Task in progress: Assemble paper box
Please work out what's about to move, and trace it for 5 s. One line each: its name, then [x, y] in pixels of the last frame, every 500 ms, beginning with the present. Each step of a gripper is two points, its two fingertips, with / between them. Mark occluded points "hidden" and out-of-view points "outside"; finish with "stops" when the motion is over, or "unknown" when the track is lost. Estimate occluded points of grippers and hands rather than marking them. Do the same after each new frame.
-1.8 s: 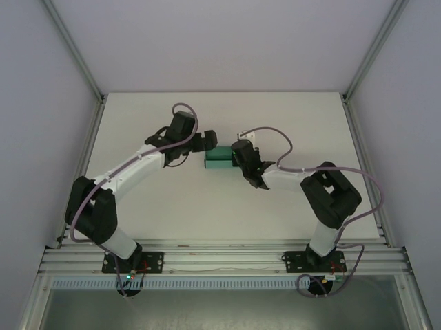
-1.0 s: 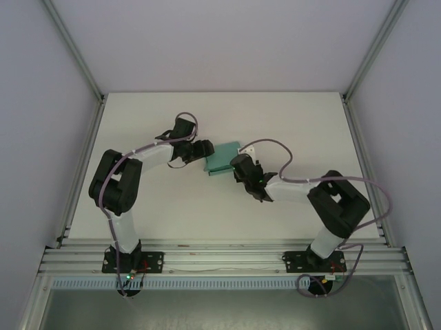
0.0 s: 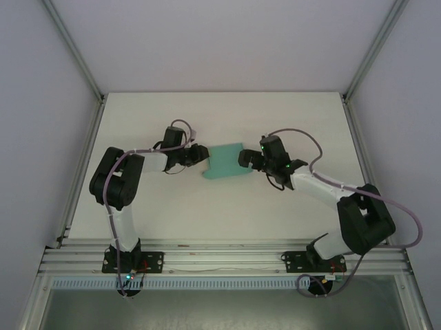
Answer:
teal paper box: [227, 161] [225, 161] [225, 158] [227, 154] [235, 157] [238, 157] [237, 158] [234, 162] [227, 168] stops
robot's left gripper: [207, 155]/[210, 154] [205, 155]/[206, 154] [205, 155]/[207, 153] [196, 131]/[212, 134] [213, 145]/[225, 169] [216, 151]/[223, 174] [221, 154]/[224, 165] [219, 159]/[222, 169] [213, 166]/[214, 175] stops
robot's right gripper: [240, 159]/[262, 158] [231, 155]/[247, 159] [227, 154]/[232, 157] [233, 145]/[238, 149] [242, 149]/[247, 157] [241, 148]/[245, 157] [241, 147]/[246, 158] [254, 132]/[265, 152] [273, 138]/[294, 133] [242, 165]/[251, 150] [242, 158]/[244, 156]

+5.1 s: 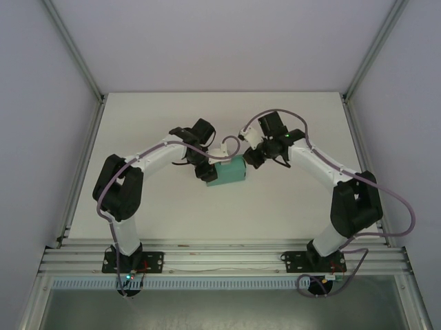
robot's left gripper: [214, 169]/[215, 178] [214, 169]/[216, 177] [214, 168]/[216, 177] [211, 153]/[220, 174] [199, 160]/[206, 165] [204, 163]/[205, 163] [209, 162]/[209, 162] [210, 165]/[210, 165] [211, 162]/[211, 162] stops
robot's right gripper: [242, 157]/[243, 156] [242, 156]/[242, 156] [241, 155]/[241, 155] [241, 156]/[241, 156] [242, 158]/[242, 158] [242, 159]/[242, 159] [244, 161]/[244, 161] [246, 162]/[246, 162] [244, 166]/[253, 164] [243, 149]/[258, 147] [246, 155]/[257, 155]

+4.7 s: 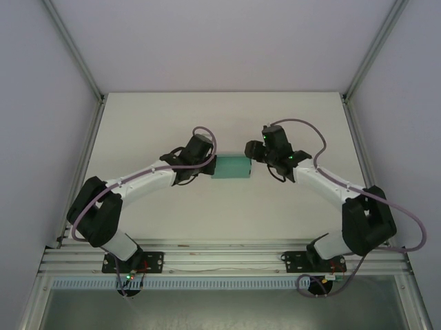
teal paper box: [231, 166] [232, 168] [233, 169] [234, 171] [235, 170] [237, 169] [238, 170] [238, 171] [238, 171] hidden hidden
robot's left gripper: [212, 161]/[212, 161] [205, 163]/[216, 166] [199, 161]/[222, 167] [203, 168]/[218, 169] [211, 169]/[219, 170] [213, 164]/[220, 165] [200, 152]/[221, 156] [172, 147]/[196, 147] [158, 160]/[183, 159] [154, 164]/[179, 163] [152, 166]/[177, 164]
robot's right gripper: [246, 149]/[258, 149] [247, 154]/[257, 155] [248, 156]/[256, 156] [248, 156]/[255, 156] [248, 156]/[252, 156] [251, 156]/[254, 156] [248, 152]/[262, 152] [239, 162]/[250, 139] [242, 178]/[237, 157] [236, 166]/[236, 156] [240, 166]/[241, 147]

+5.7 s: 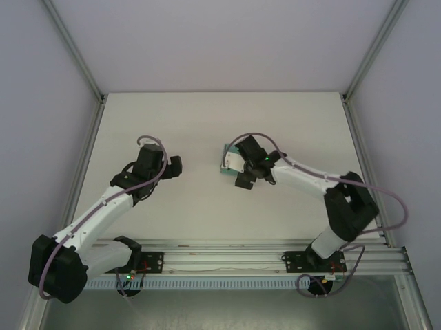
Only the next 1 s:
robot's left gripper: [150, 163]/[175, 161] [118, 165]/[142, 157] [119, 158]/[143, 151]
robot's right gripper: [239, 179]/[241, 155] [291, 146]/[317, 143] [297, 153]/[321, 155]

